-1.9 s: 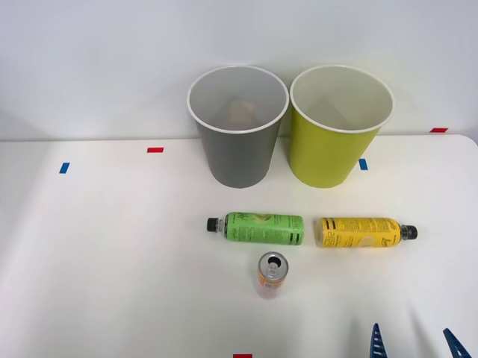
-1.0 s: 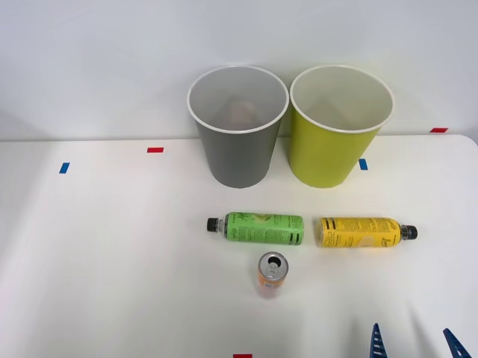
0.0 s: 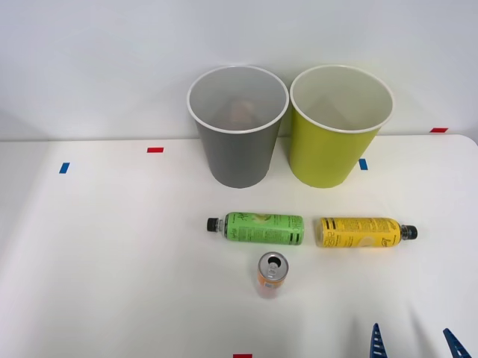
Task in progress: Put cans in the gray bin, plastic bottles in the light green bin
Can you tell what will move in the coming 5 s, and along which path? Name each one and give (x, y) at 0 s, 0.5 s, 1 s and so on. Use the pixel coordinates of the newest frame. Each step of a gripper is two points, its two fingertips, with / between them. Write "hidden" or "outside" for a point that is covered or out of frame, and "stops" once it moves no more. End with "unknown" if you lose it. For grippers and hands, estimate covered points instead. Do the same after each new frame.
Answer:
robot's right gripper: (379, 328)/(444, 333) (379, 328)/(444, 333) (379, 328)/(444, 333) (370, 334)/(432, 339) (371, 316)/(430, 306) (371, 297)/(422, 271) (358, 266)/(398, 230) (347, 268)/(376, 224) (352, 263)/(366, 214) (358, 263)/(357, 213) (347, 256)/(345, 208)

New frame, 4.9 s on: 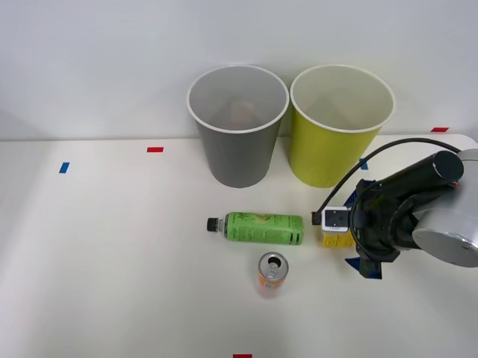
yellow plastic bottle: (364, 232) (364, 232) (364, 232) (364, 232) (364, 232) (366, 235) (365, 240) (356, 223) (347, 196) (347, 138) (354, 63)
robot's right gripper: (348, 257)/(346, 209) (345, 257)/(341, 210) (340, 255)/(336, 210) (343, 258)/(338, 213) (342, 260)/(337, 215) (343, 250)/(340, 227) (338, 245)/(337, 240) (329, 222)/(331, 216) (327, 185)/(331, 179) (326, 123)/(332, 119) (346, 30)/(352, 29)

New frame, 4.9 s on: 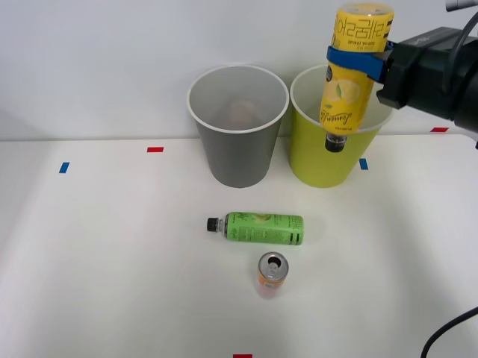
yellow plastic bottle: (353, 73) (357, 34) (351, 33) (344, 36) (329, 91) (318, 131) (318, 130) (320, 129) (324, 132) stops
robot's right gripper: (338, 50)/(344, 48) outside (347, 1)/(353, 0) (334, 6)/(359, 1) (323, 32)/(374, 18) (358, 94)/(419, 65) (394, 136)/(466, 118) (414, 210)/outside (407, 240)/(474, 247) (393, 253)/(458, 260) (375, 258)/(439, 262)

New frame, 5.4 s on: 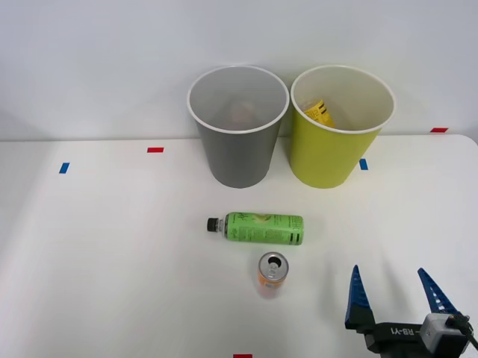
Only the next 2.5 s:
robot's right gripper: (359, 268)/(419, 272) (350, 289)/(412, 284) (349, 300)/(412, 294) stops

